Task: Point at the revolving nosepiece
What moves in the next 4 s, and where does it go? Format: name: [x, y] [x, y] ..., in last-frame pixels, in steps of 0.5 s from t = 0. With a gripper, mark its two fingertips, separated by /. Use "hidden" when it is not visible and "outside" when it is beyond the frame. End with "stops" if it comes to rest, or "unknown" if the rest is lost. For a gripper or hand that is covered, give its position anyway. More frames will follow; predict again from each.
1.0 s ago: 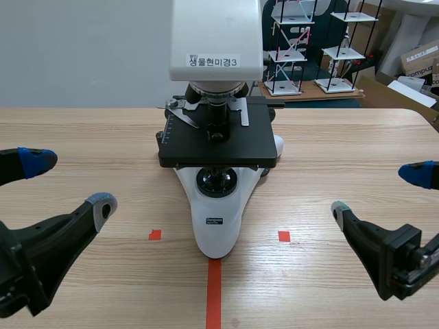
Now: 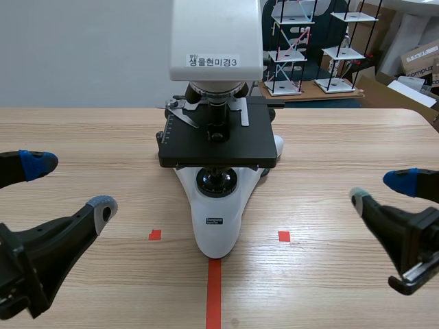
robot's right gripper: [356, 193]/[385, 178] [320, 137]/[321, 137] [291, 109]/[292, 108] [289, 96]/[290, 96] stops

